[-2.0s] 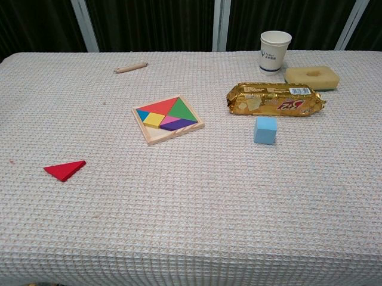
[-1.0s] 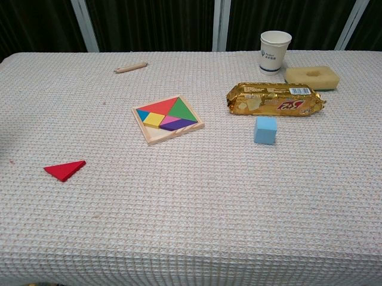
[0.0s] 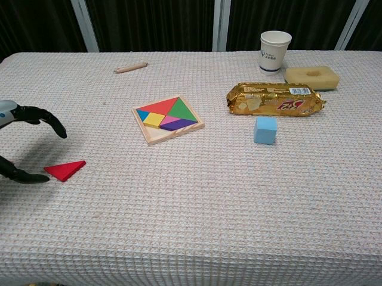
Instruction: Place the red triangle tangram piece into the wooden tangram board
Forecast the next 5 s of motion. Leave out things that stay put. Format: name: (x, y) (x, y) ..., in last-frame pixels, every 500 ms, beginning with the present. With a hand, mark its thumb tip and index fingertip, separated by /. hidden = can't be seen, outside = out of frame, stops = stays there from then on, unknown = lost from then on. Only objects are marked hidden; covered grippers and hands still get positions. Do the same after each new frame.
red triangle tangram piece: (64, 170) (64, 170) (64, 170) (64, 170) (65, 167) (66, 166) (66, 165) (65, 163) (84, 146) (117, 129) (138, 125)
left robot hand: (48, 179)/(65, 137) (59, 183)/(70, 144) (62, 186)/(69, 151) (63, 185)/(67, 154) (67, 181)/(69, 153) (67, 180)/(66, 156) (67, 179)/(65, 158) (65, 177)/(64, 156) (83, 160)/(83, 138) (117, 143)/(116, 122) (137, 138)/(138, 118)

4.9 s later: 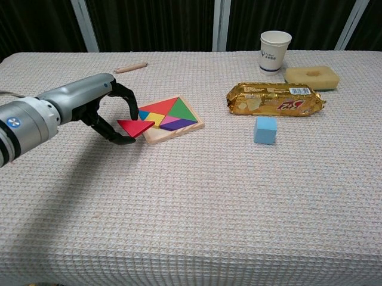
red triangle tangram piece: (135, 127) (150, 116) (155, 125) (158, 125) (161, 126) (162, 127) stops
left robot hand: (134, 140)/(135, 120) (147, 129)/(151, 109) (152, 137)/(156, 119) (154, 137)/(159, 119) (157, 138)/(162, 120) (159, 139)/(163, 120) (159, 137)/(165, 120) (159, 136)/(165, 120) (158, 135)/(167, 119) (155, 121)/(165, 104) (148, 133)/(163, 111)

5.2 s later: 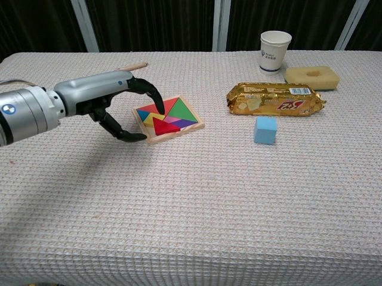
red triangle tangram piece: (164, 127) (164, 127) (164, 127) (161, 129) (161, 130) (161, 130) (161, 130) (160, 130) (156, 127) stops
left robot hand: (146, 137)/(162, 114) (145, 147)/(167, 116) (150, 151)/(172, 121) (149, 152)/(167, 123) (147, 150)/(164, 124) (154, 145)/(173, 118) (158, 152)/(175, 131) (153, 154)/(170, 133) (148, 150)/(164, 130) (150, 137)/(165, 116) (149, 136)/(162, 117)

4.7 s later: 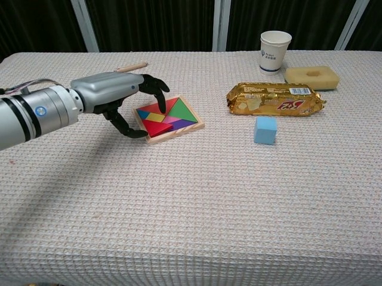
left robot hand: (147, 133)/(164, 113) (149, 137)/(161, 119) (149, 139)/(160, 122) (148, 139)/(160, 122) (149, 136)/(163, 119) (150, 137)/(162, 121) (150, 137)/(160, 122) (153, 139)/(171, 113) (155, 145)/(180, 112) (160, 149)/(181, 118) (168, 146)/(181, 121)

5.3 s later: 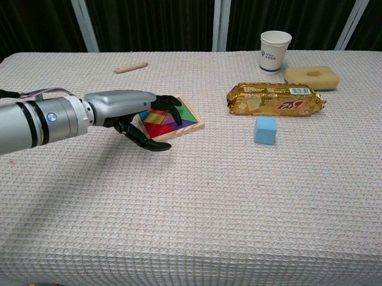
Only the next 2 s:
left robot hand: (171, 146)/(180, 124) (173, 146)/(181, 124) (176, 144)/(184, 122) (159, 114)/(171, 85) outside

